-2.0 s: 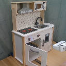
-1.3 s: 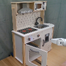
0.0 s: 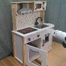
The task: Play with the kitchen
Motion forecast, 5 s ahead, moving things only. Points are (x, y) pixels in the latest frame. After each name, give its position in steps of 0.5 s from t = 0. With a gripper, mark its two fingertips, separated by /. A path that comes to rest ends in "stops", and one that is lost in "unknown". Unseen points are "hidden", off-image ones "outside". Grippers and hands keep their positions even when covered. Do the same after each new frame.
white robot gripper: (46, 31)/(50, 33) (46, 29)/(49, 31) (46, 27)/(49, 29) (46, 25)/(49, 28) (45, 23)/(48, 26) (45, 20)/(47, 24) (44, 18)/(46, 21) (43, 16)/(44, 20) (42, 16)/(43, 20) (42, 16)/(42, 20) (41, 17)/(41, 21)

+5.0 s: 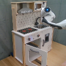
white robot gripper: (41, 17)/(41, 21) (40, 19)/(39, 22) (38, 20)/(38, 23) (38, 22)/(38, 25) (38, 25)/(38, 28) (39, 26)/(39, 28) (40, 26)/(40, 28) (40, 27)/(40, 29) (40, 28)/(41, 29) (40, 27)/(40, 29) (40, 26)/(40, 28)

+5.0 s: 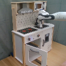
small steel pot: (40, 27) (39, 24) (38, 22) (35, 21) (31, 21) (29, 22) (26, 22) (25, 24) (25, 26) (25, 28) (26, 29)
white robot gripper: (40, 26)/(40, 28) (39, 23)/(40, 25) (37, 21)/(39, 23) (34, 20)/(36, 22) (31, 20)/(33, 23) (28, 20)/(31, 23) (25, 20)/(28, 24) (24, 22)/(27, 25) (24, 24)/(28, 27) (25, 26)/(29, 29) (26, 26)/(29, 29)

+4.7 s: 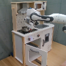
white robot gripper: (25, 27)/(29, 30) (26, 25)/(30, 29) (26, 22)/(30, 26) (27, 21)/(31, 25) (27, 20)/(32, 25) (28, 20)/(32, 24) (28, 20)/(33, 25) (28, 21)/(33, 26) (25, 25)/(31, 29) (25, 29)/(30, 32) (25, 36)/(31, 37)

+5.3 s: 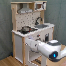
white robot gripper: (26, 41)/(32, 41) (25, 45)/(31, 44) (24, 48)/(30, 47) (23, 51)/(28, 50) (22, 54)/(28, 53) (23, 57)/(27, 56) (23, 59)/(27, 59) (23, 60)/(27, 61) (24, 61)/(28, 62) (25, 60)/(28, 63) (26, 59)/(28, 63)

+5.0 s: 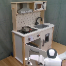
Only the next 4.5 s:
white robot gripper: (26, 59)/(28, 63) (26, 58)/(29, 63) (28, 60)/(30, 65) (29, 63)/(31, 65) (31, 65)/(32, 65) (31, 61)/(32, 65) (33, 58)/(34, 64) (34, 57)/(35, 62) (36, 56)/(37, 60) (39, 53)/(39, 56)

